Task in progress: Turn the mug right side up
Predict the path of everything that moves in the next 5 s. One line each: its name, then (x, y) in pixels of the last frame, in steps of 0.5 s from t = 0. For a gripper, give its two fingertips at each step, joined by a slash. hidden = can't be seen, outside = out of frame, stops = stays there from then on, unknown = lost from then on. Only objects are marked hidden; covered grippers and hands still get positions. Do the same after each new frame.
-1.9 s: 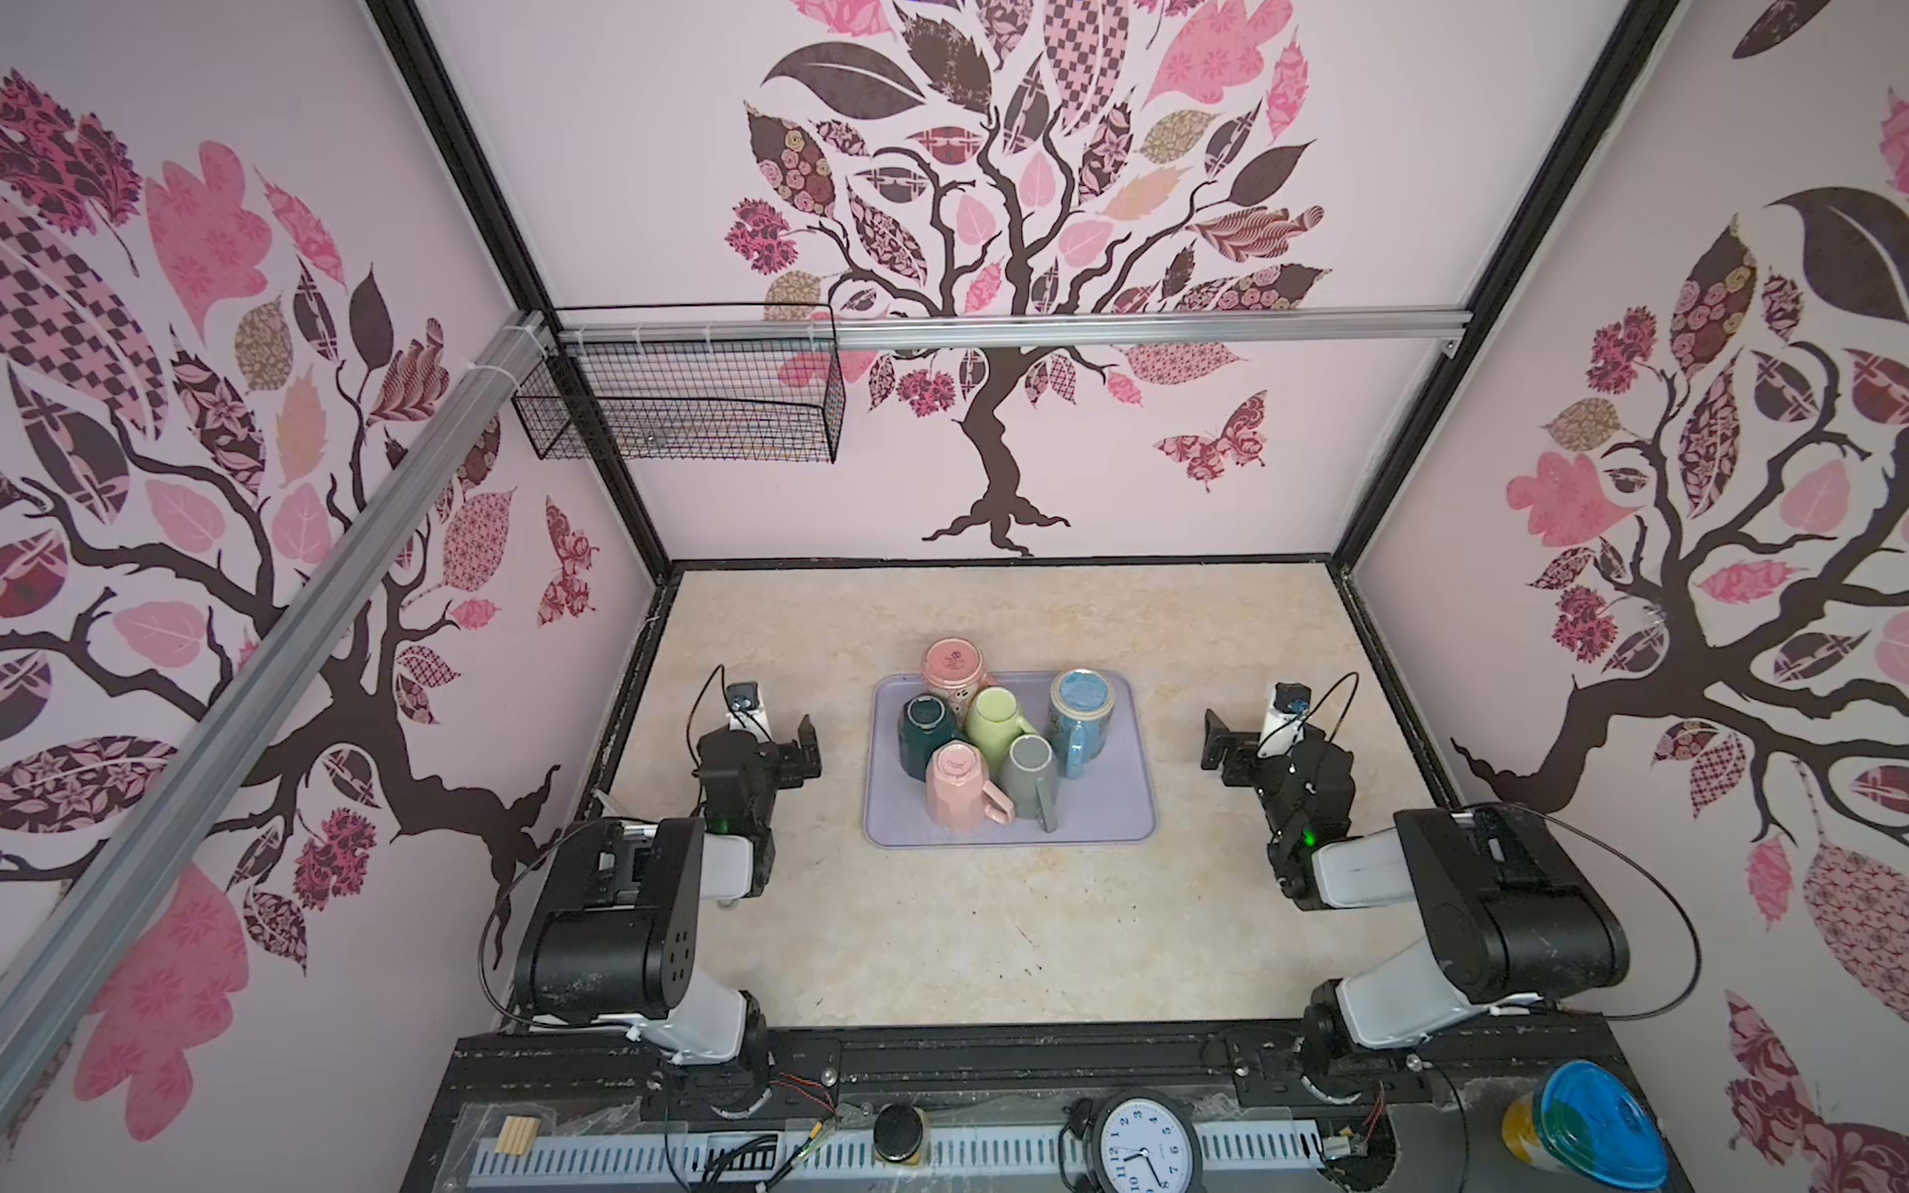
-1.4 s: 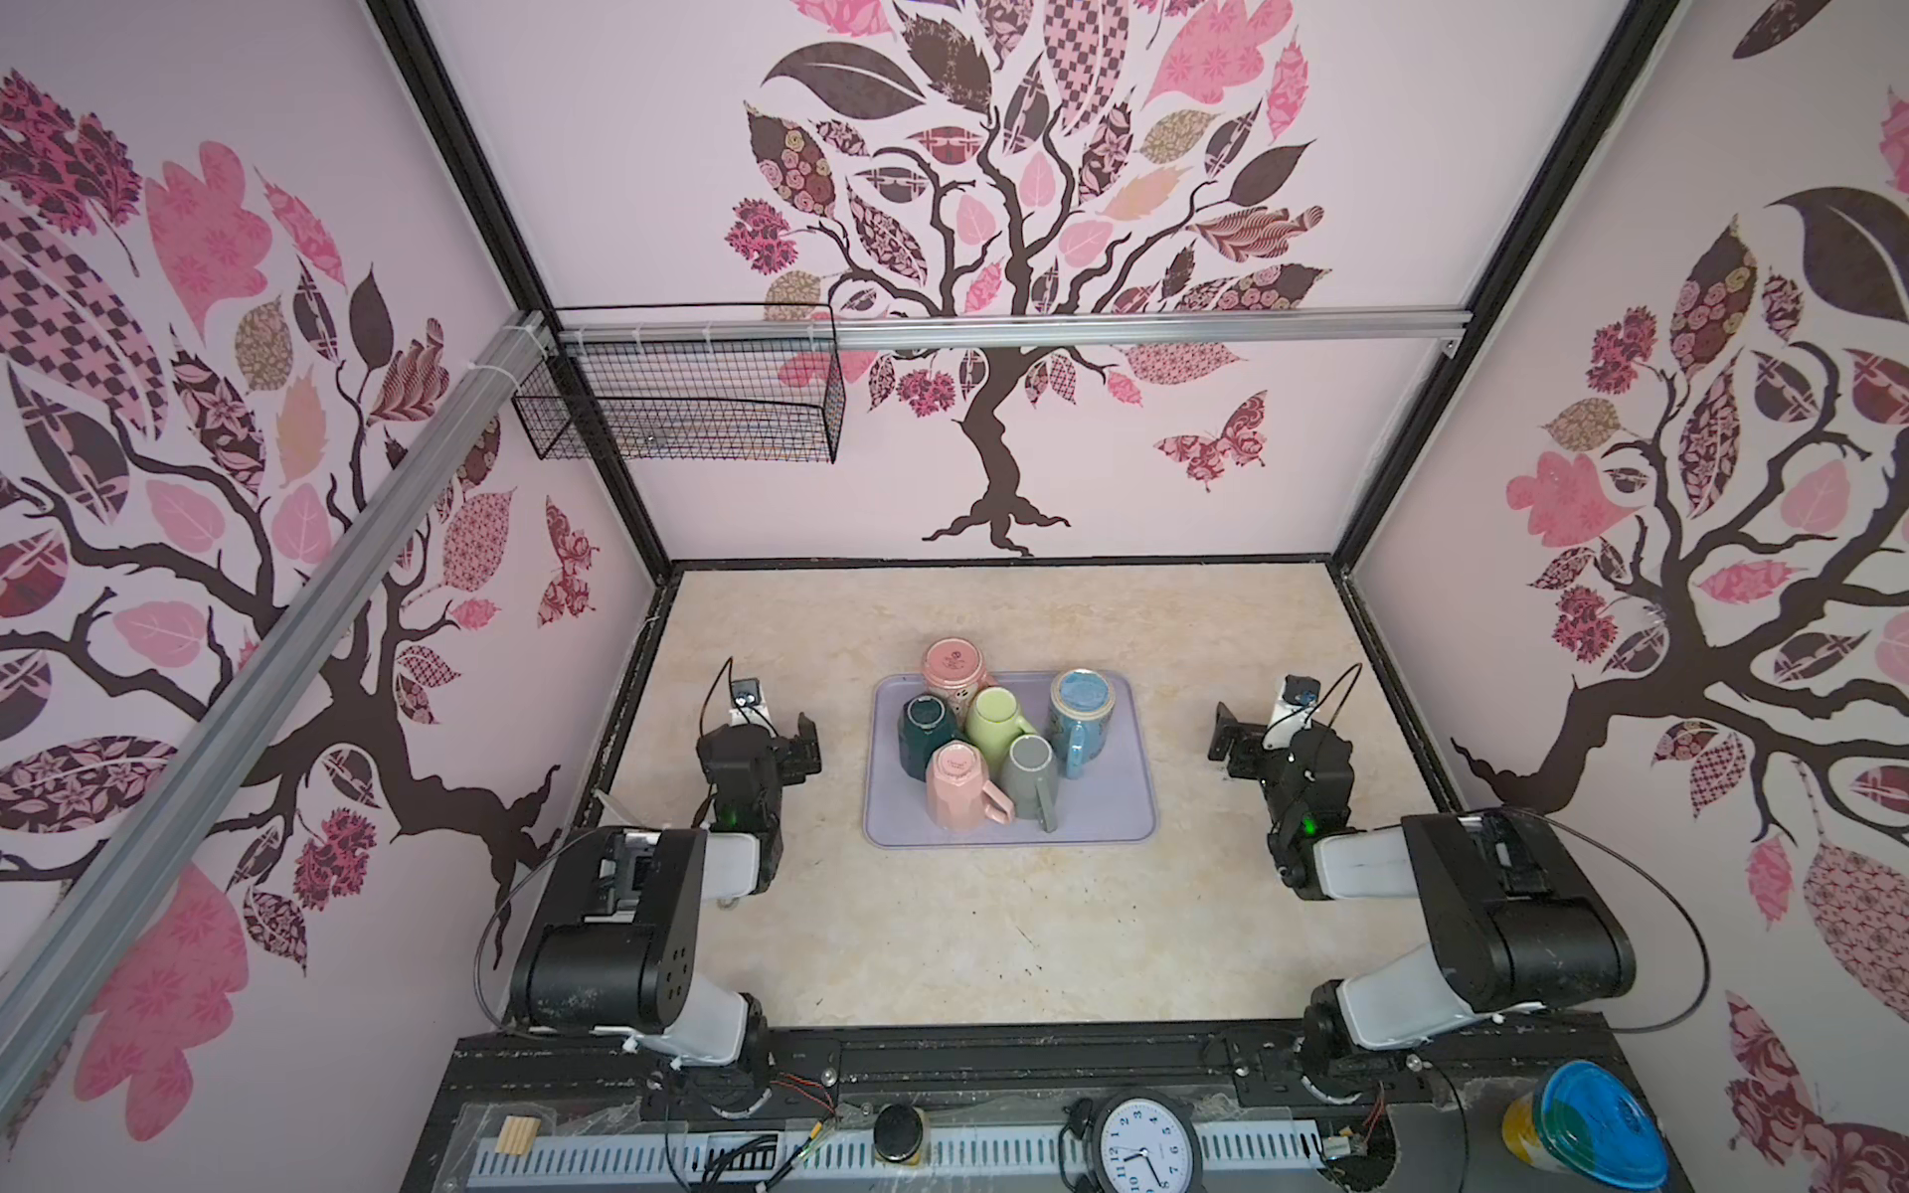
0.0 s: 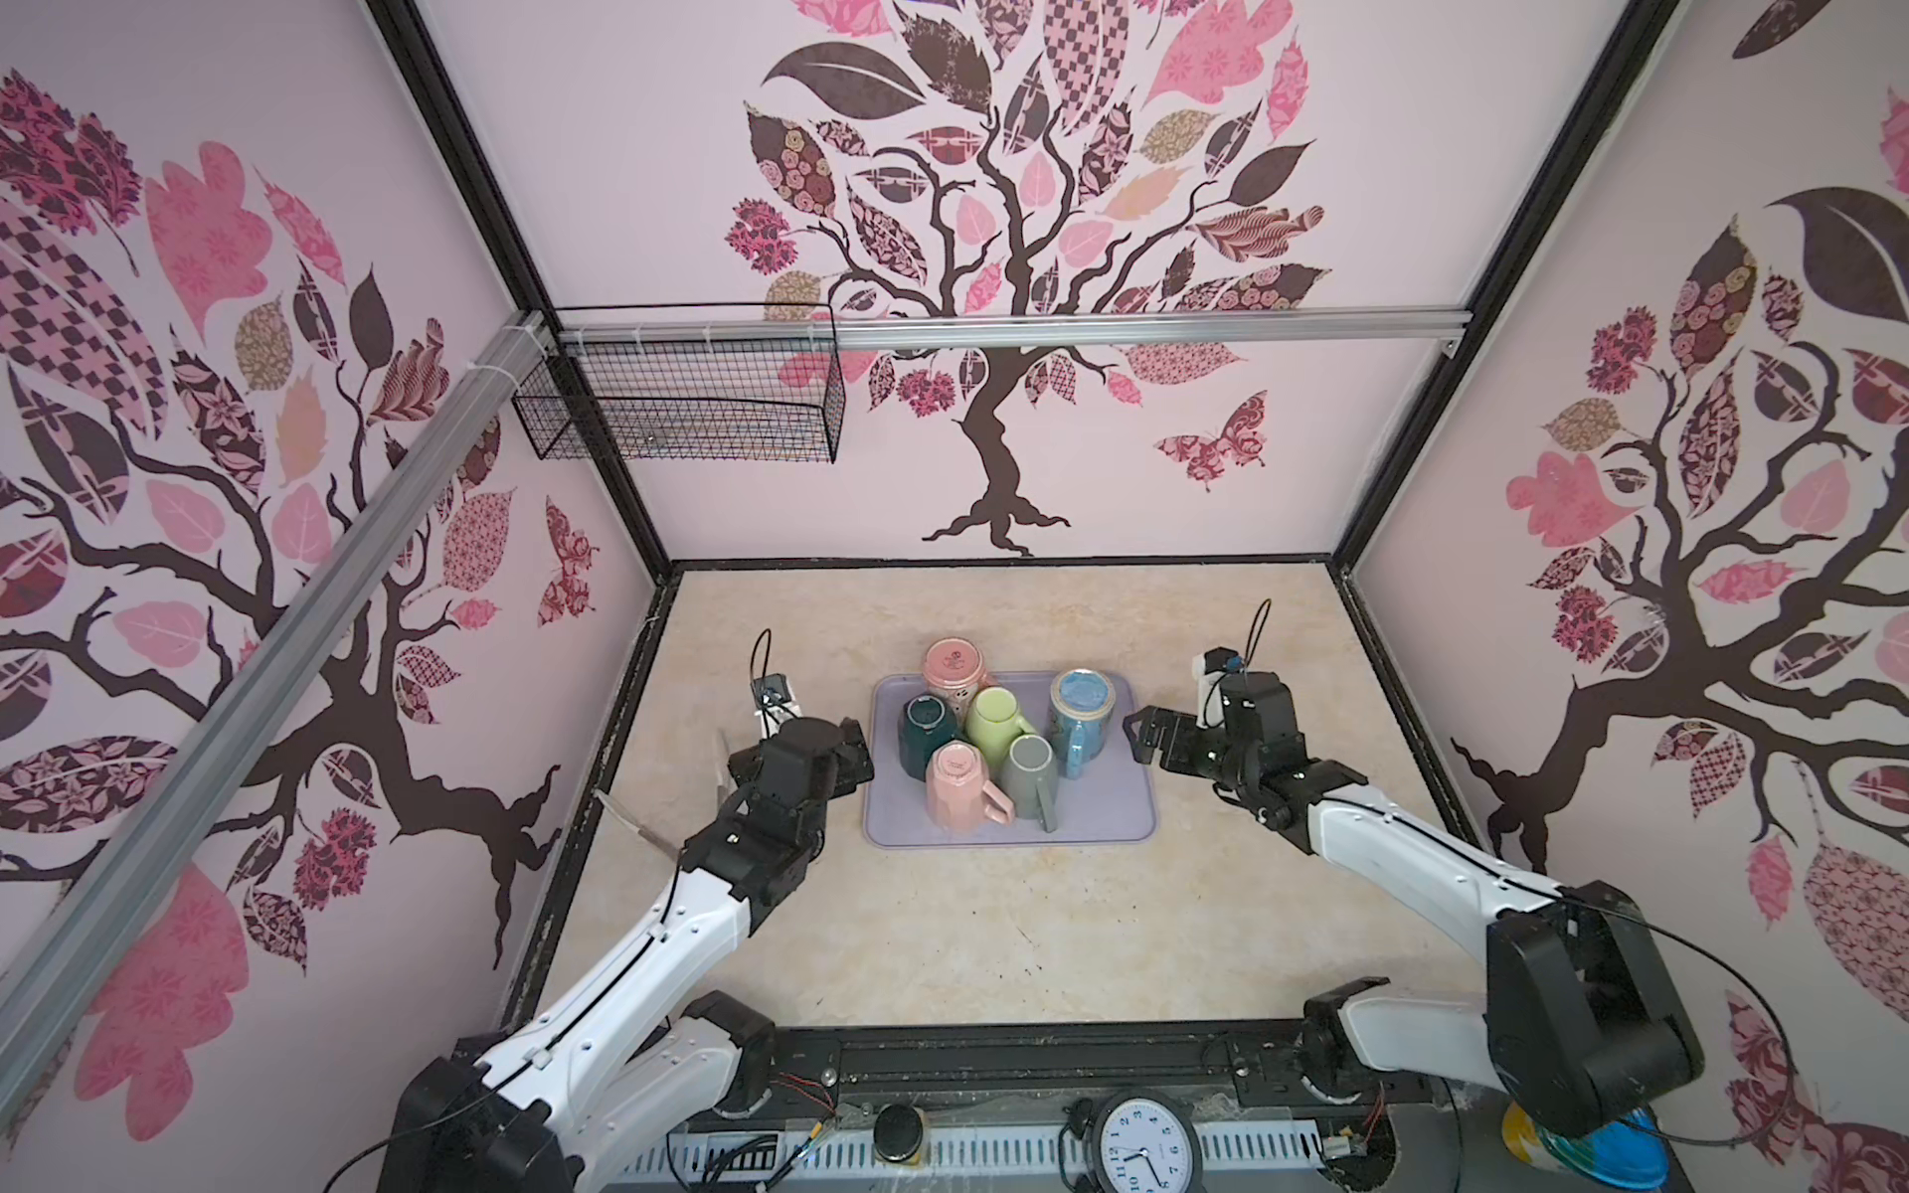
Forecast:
robot's left gripper: (771, 745)/(850, 725) (788, 770)/(869, 760) (796, 772)/(876, 763) (801, 778)/(879, 771) (802, 782)/(880, 776) (803, 782)/(881, 777) (805, 784)/(883, 779) (808, 786)/(886, 781) (813, 782)/(891, 777) (832, 771)/(908, 768) (872, 757)/(944, 757)
robot's right gripper: (1123, 723)/(1184, 735) (1078, 723)/(1142, 725) (1070, 739)/(1122, 737) (1085, 744)/(1124, 740) (1095, 750)/(1119, 746) (1093, 731)/(1109, 728) (1098, 739)/(1115, 734) (1100, 741)/(1114, 737) (1109, 766)/(1122, 763) (1112, 775)/(1125, 773) (1117, 756)/(1130, 756)

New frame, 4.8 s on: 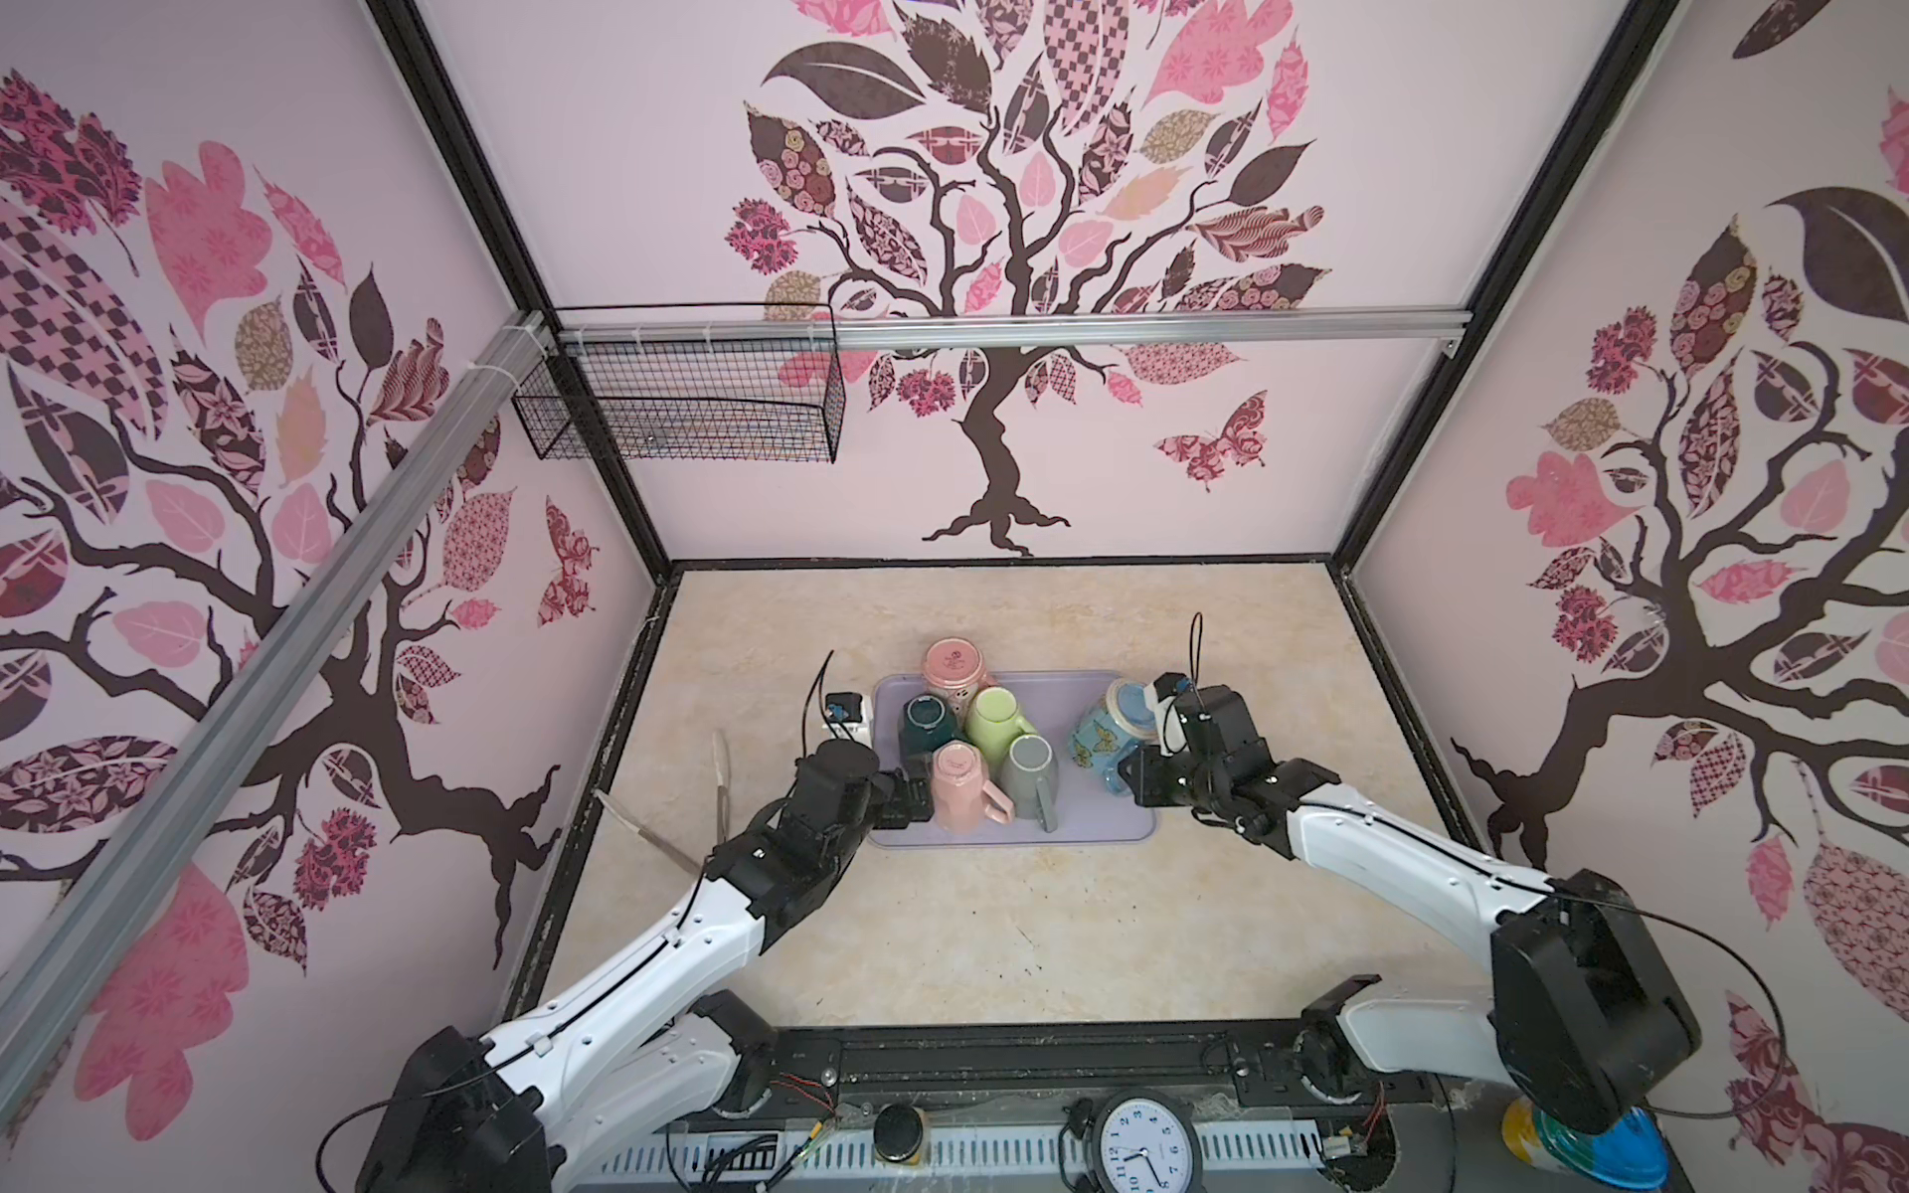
blue butterfly mug: (1116, 725) (1116, 698) (1105, 686) (1098, 677) (1092, 668) stops
robot's left gripper: (857, 761)/(931, 760) (914, 742)/(982, 744) (972, 742)/(1028, 746) (1021, 730)/(1067, 740) (1044, 716)/(1085, 729) (1059, 716)/(1092, 726) (1071, 707)/(1098, 717) (1080, 707)/(1101, 713) (1077, 706)/(1098, 711) (1074, 716)/(1103, 726) (1075, 707)/(1093, 714)
robot's right gripper: (1118, 767)/(1131, 767) (1115, 737)/(1126, 737) (1102, 725)/(1112, 727) (1095, 720)/(1101, 721) stops

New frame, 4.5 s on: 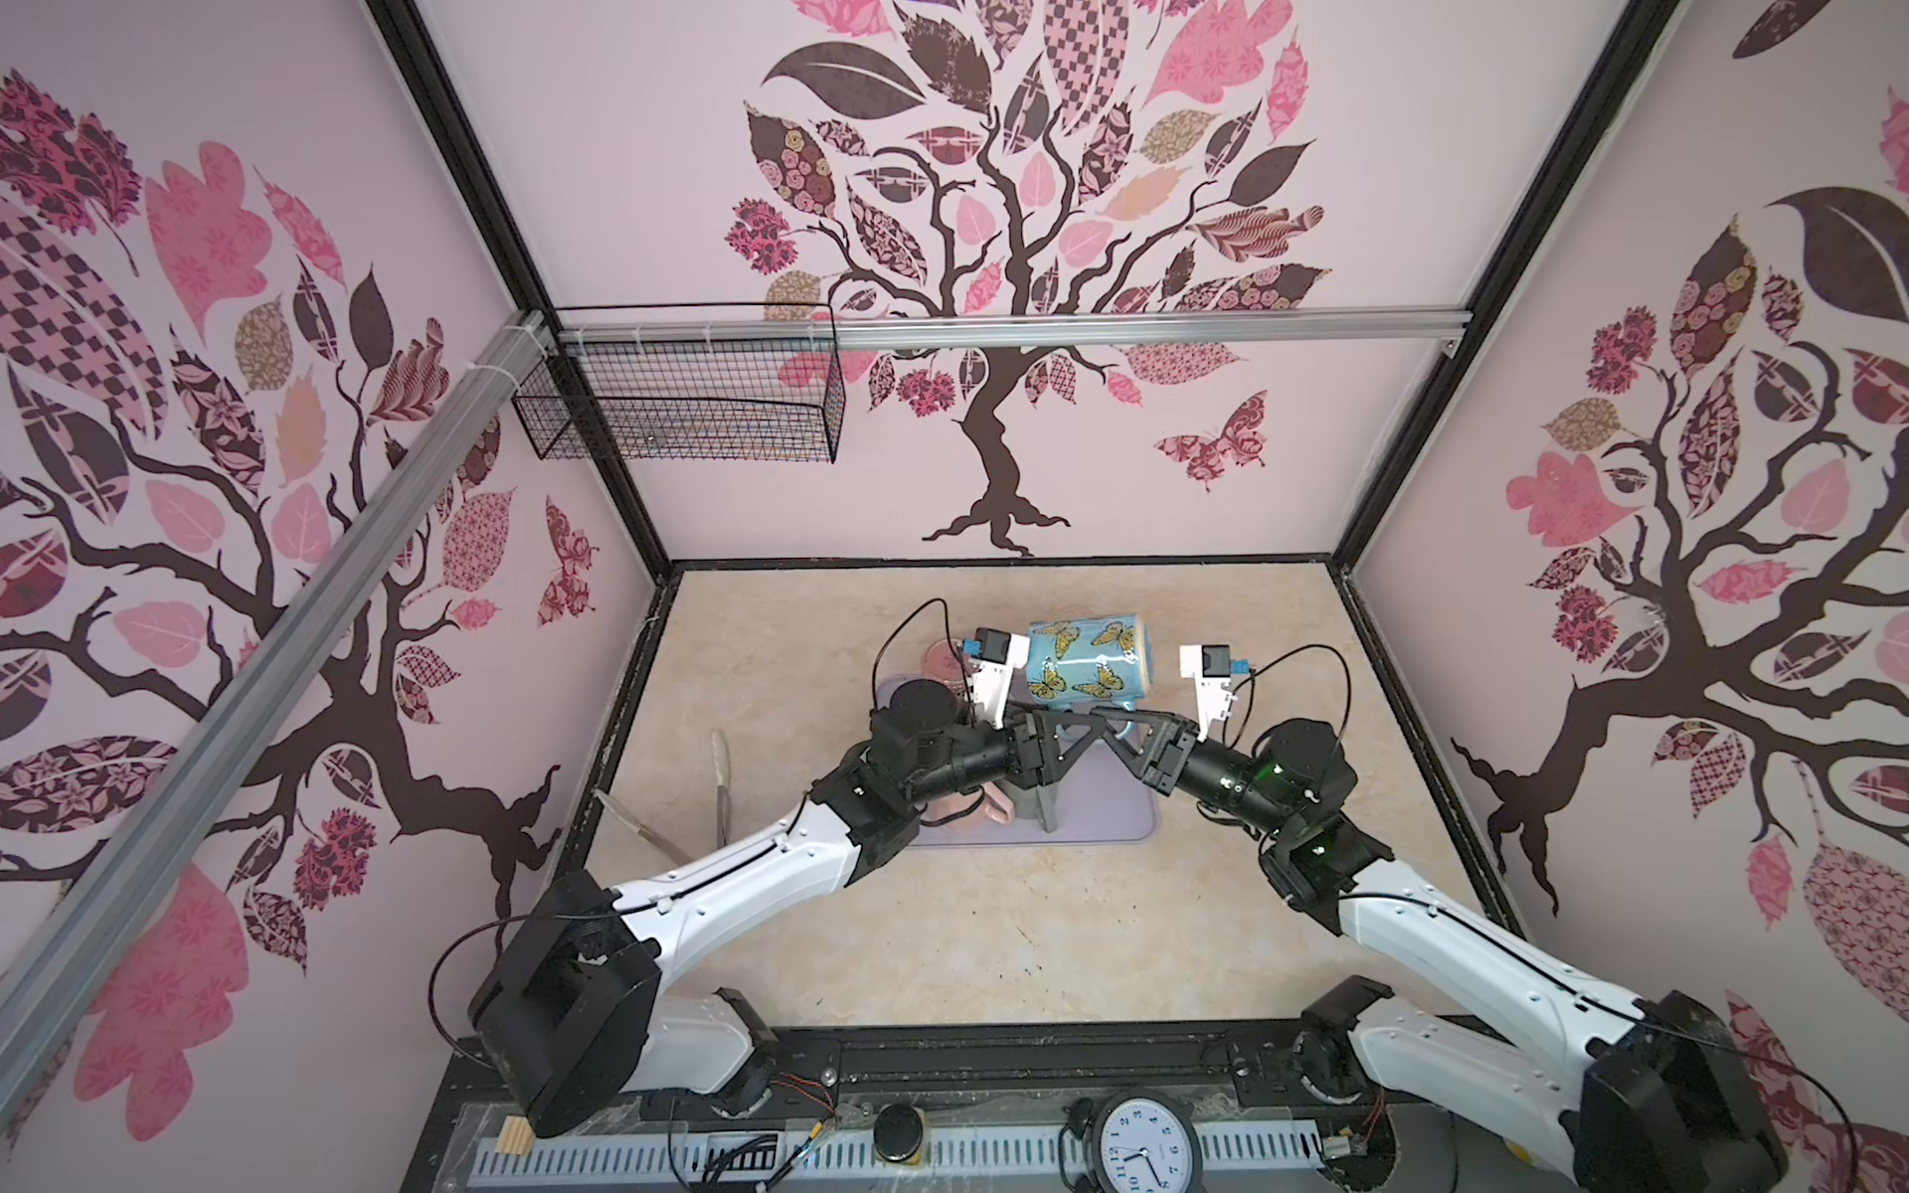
blue butterfly mug: (1086, 665) (1087, 662) (1088, 660) (1086, 662) (1085, 662) (1084, 662) (1086, 673) (1085, 684) (1066, 680) (1015, 663) (964, 646)
robot's left gripper: (1074, 716)/(1103, 725) (1075, 707)/(1092, 713) (1075, 709)/(1086, 713) (1071, 712)/(1082, 715) (1071, 709)/(1082, 714) (1070, 708)/(1080, 713) (1067, 721)/(1077, 727) (1060, 730)/(1071, 736) (1052, 730)/(1064, 735) (1034, 720)/(1047, 725) (964, 684)/(979, 686)
robot's right gripper: (1089, 715)/(1092, 714) (1091, 710)/(1094, 709) (1083, 712)/(1086, 710) (1080, 714)/(1083, 712) (1078, 712)/(1081, 710) (1075, 712)/(1077, 708) (1065, 723)/(1078, 714) (1061, 729)/(1085, 721) (1073, 727)/(1103, 717) (1080, 725)/(1115, 715) (1105, 719)/(1149, 710)

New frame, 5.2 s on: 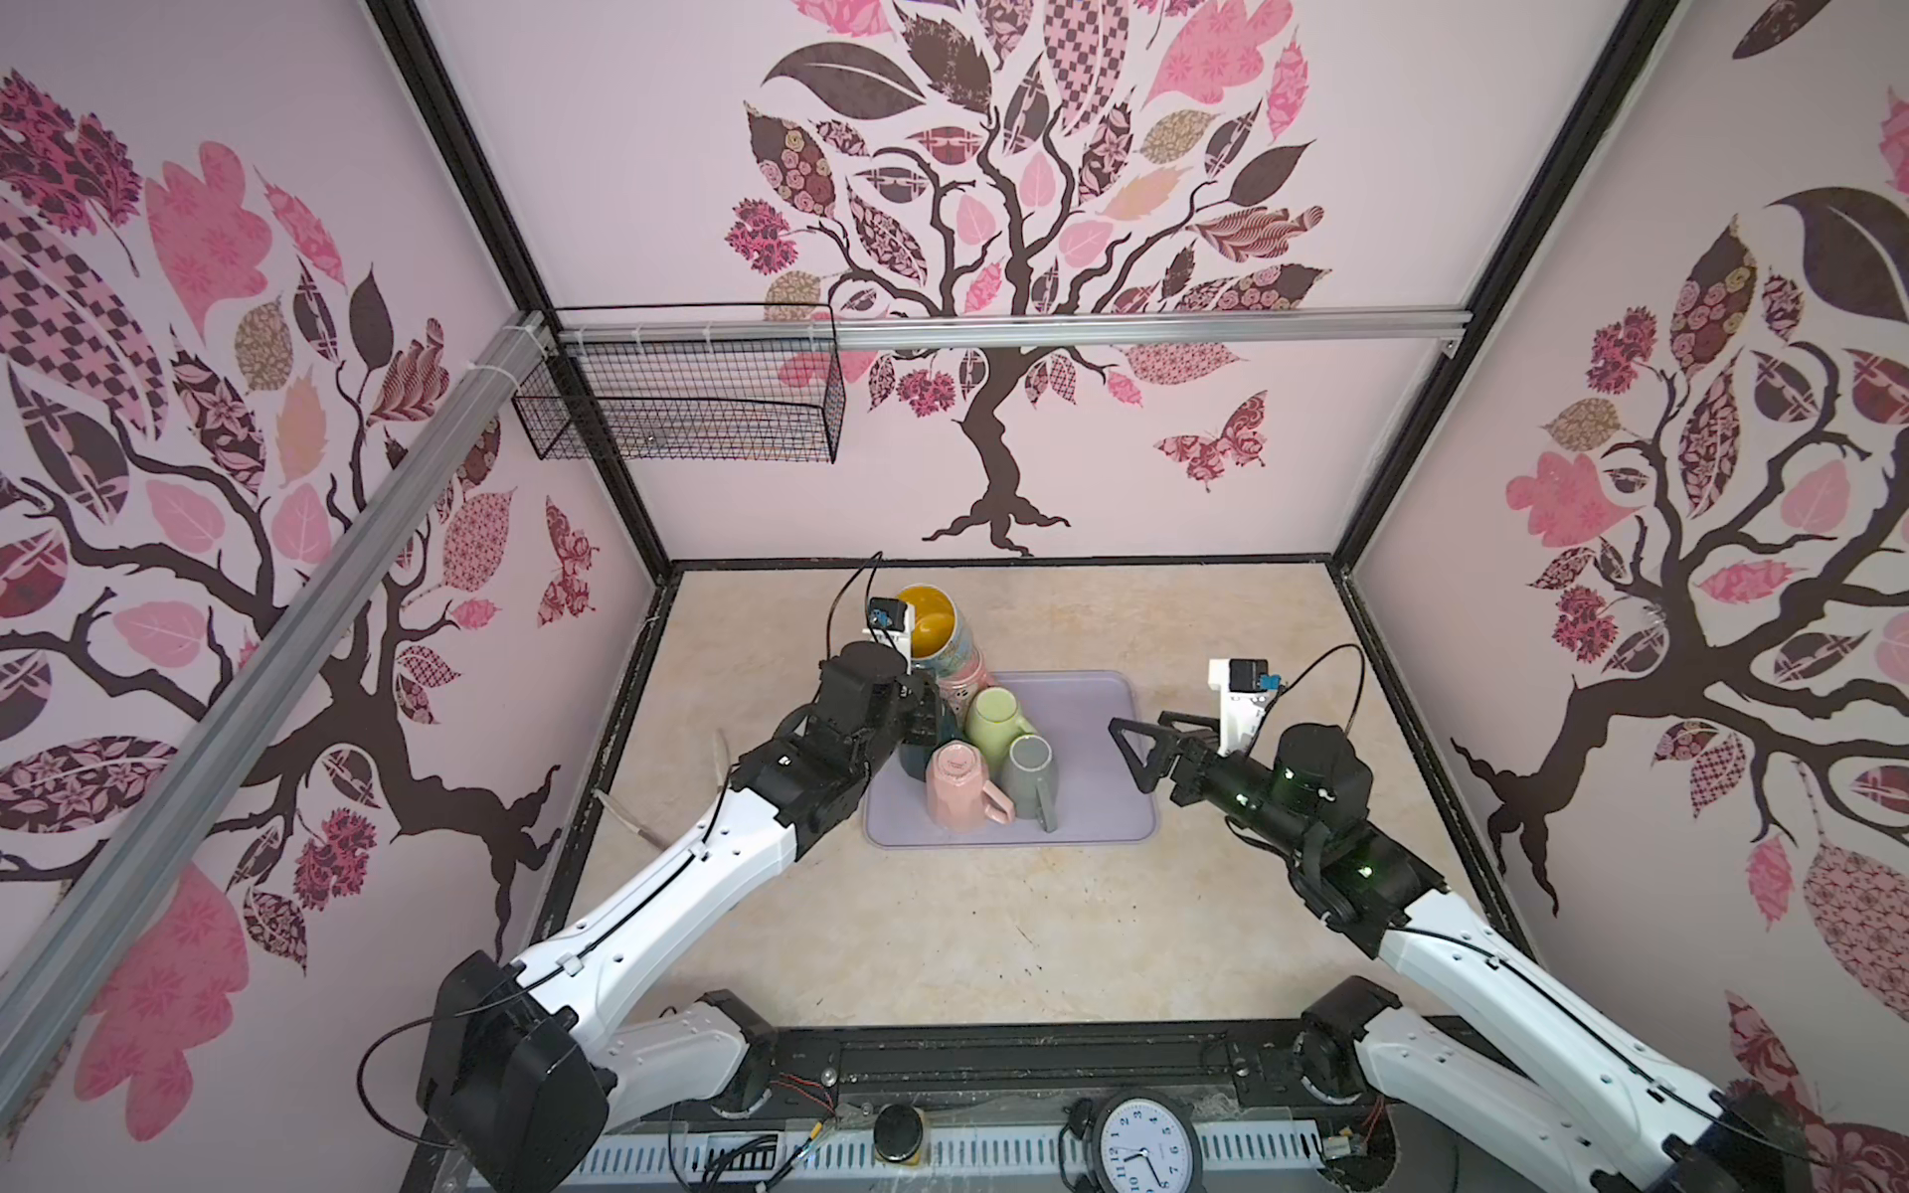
blue butterfly mug: (940, 638) (820, 620) (808, 641) (796, 657) stops
robot's left gripper: (914, 671)/(930, 672) (816, 657)/(833, 655) (806, 676)/(821, 673) (795, 691)/(809, 688) (771, 664)/(833, 644) (849, 668)/(922, 656) (935, 768)/(1008, 773) (972, 783)/(1036, 795) (1002, 788)/(1056, 803) (1026, 790)/(1059, 799) (1035, 789)/(1062, 798)
robot's right gripper: (1112, 723)/(1160, 717) (1132, 739)/(1187, 731) (1141, 759)/(1203, 754) (1133, 768)/(1196, 764) (1126, 774)/(1190, 771) (1128, 779)/(1191, 774) (1128, 818)/(1185, 819) (1139, 821)/(1196, 822) (1153, 805)/(1210, 808) stops

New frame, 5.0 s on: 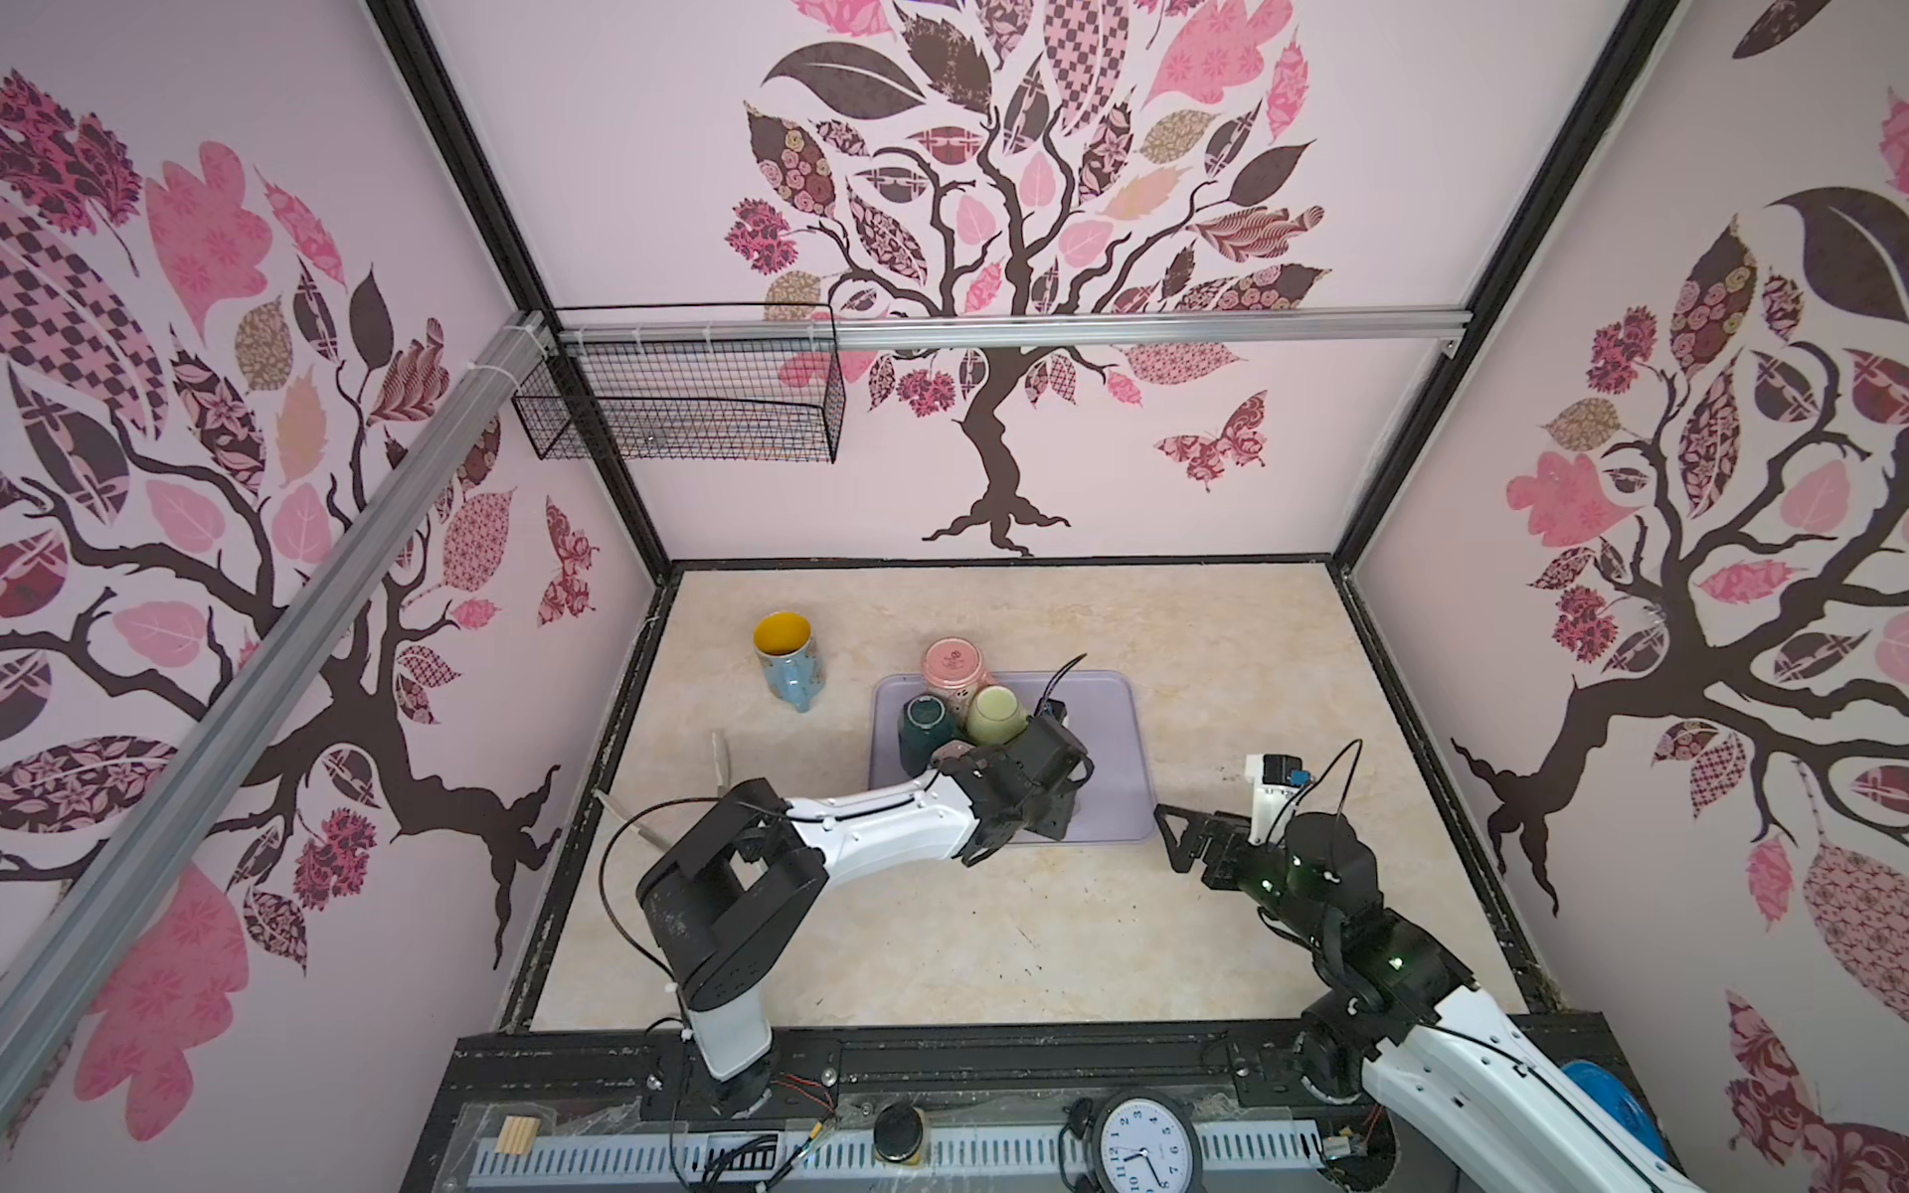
robot's left gripper: (1035, 789)/(1062, 798) (1029, 781)/(1054, 789) (1014, 757)/(1044, 764) (975, 781)/(1004, 785) (948, 797)/(976, 797) (915, 813)/(955, 812) (913, 814)/(942, 811) (910, 818)/(930, 816) stops
robot's right gripper: (1157, 809)/(1214, 817) (1154, 814)/(1213, 823) (1139, 822)/(1196, 830) (1126, 827)/(1181, 830) (1123, 828)/(1177, 830) stops

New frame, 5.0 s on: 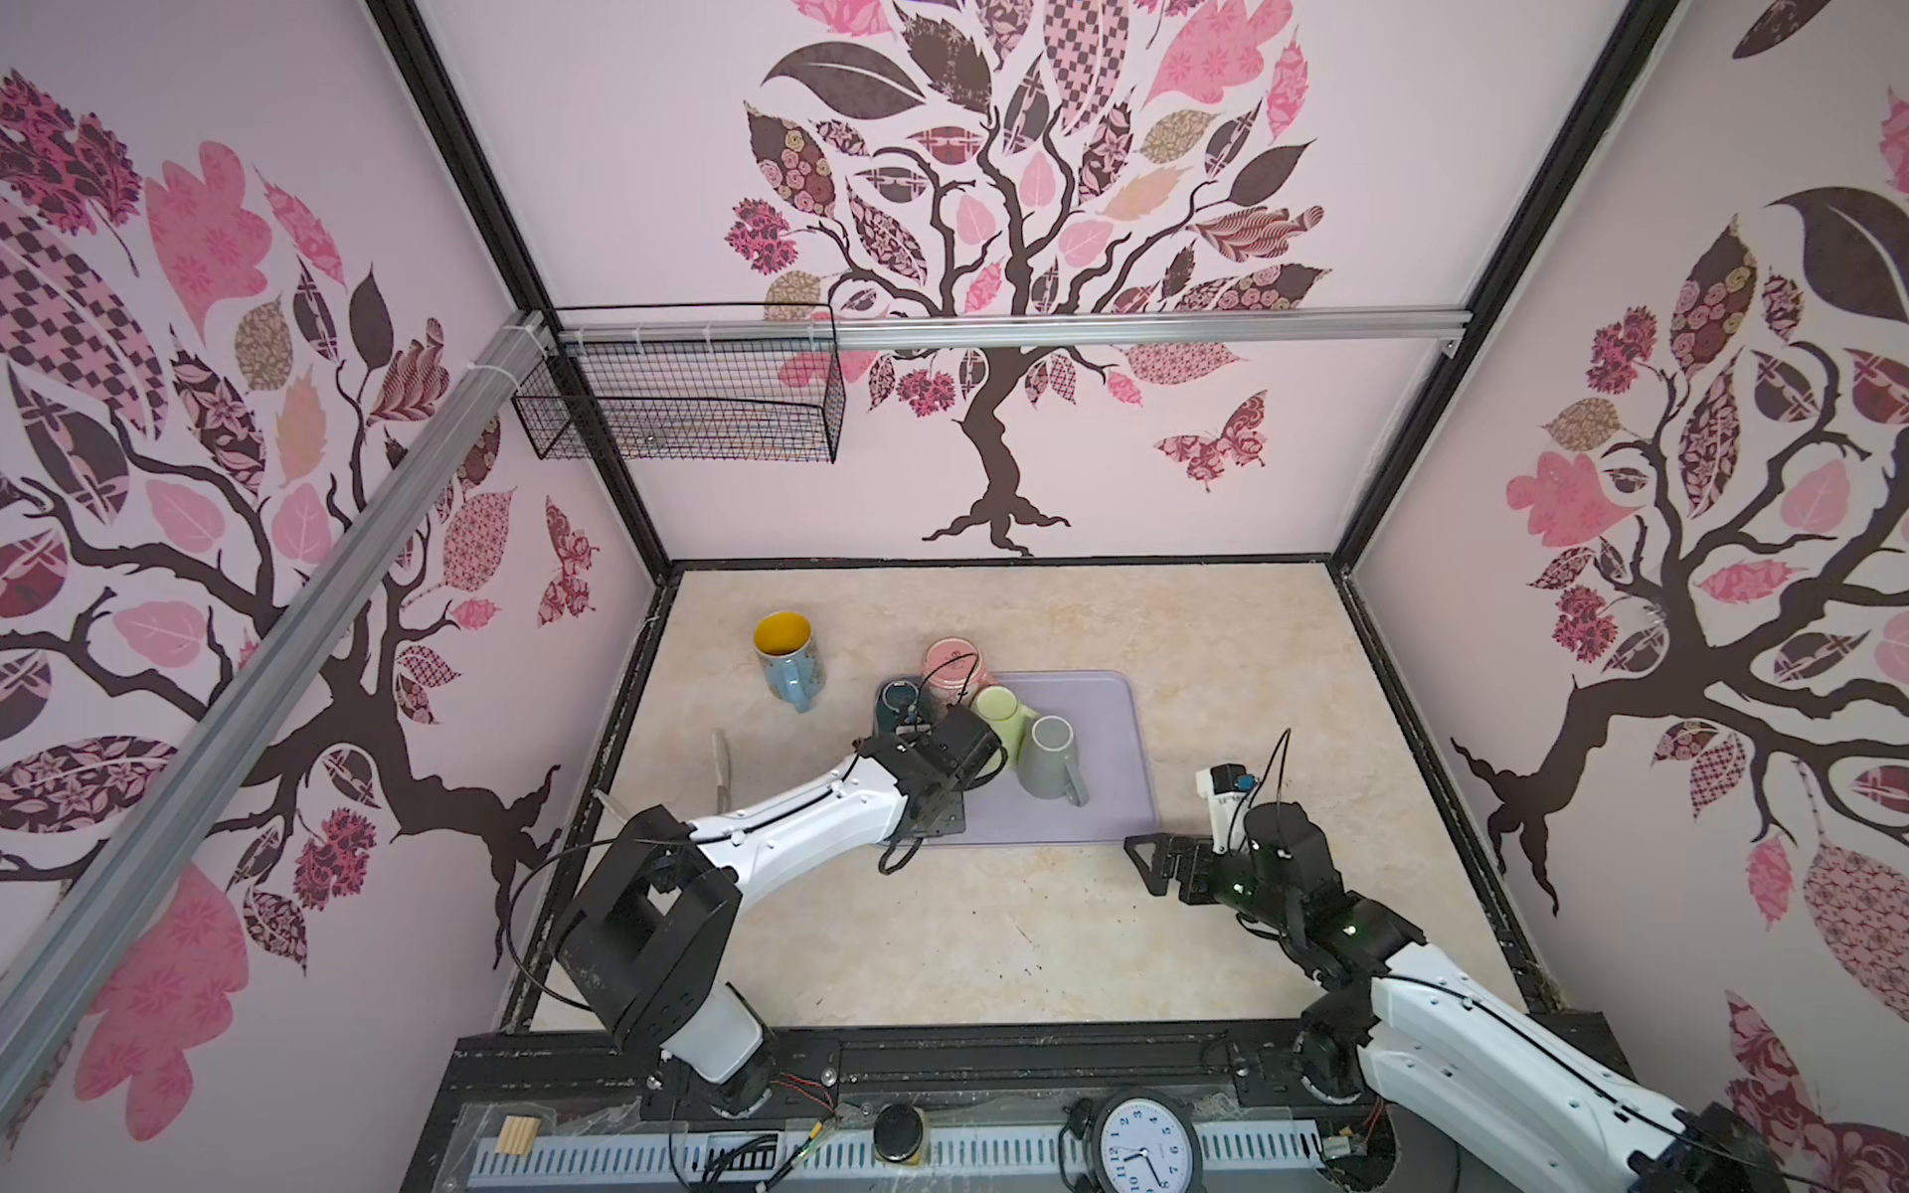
salmon pink mug with lettering: hidden hidden hidden hidden hidden (1005, 728) (1055, 709) (1082, 702) (1093, 703) stops
robot's left gripper: (912, 813)/(924, 812) (944, 813)/(956, 814) (950, 803)/(967, 804) (949, 806)/(960, 807) (951, 794)/(963, 795) (995, 756)/(1006, 756) (1049, 751)/(1060, 753) (1078, 748)/(1087, 750) (1088, 752)/(1096, 754) stops
robot's right gripper: (1126, 843)/(1181, 845) (1125, 844)/(1180, 845) (1127, 846)/(1182, 847) (1127, 846)/(1182, 848) (1111, 846)/(1157, 848) (1099, 825)/(1125, 827) (1096, 791)/(1104, 787) (1091, 772)/(1093, 767) stops

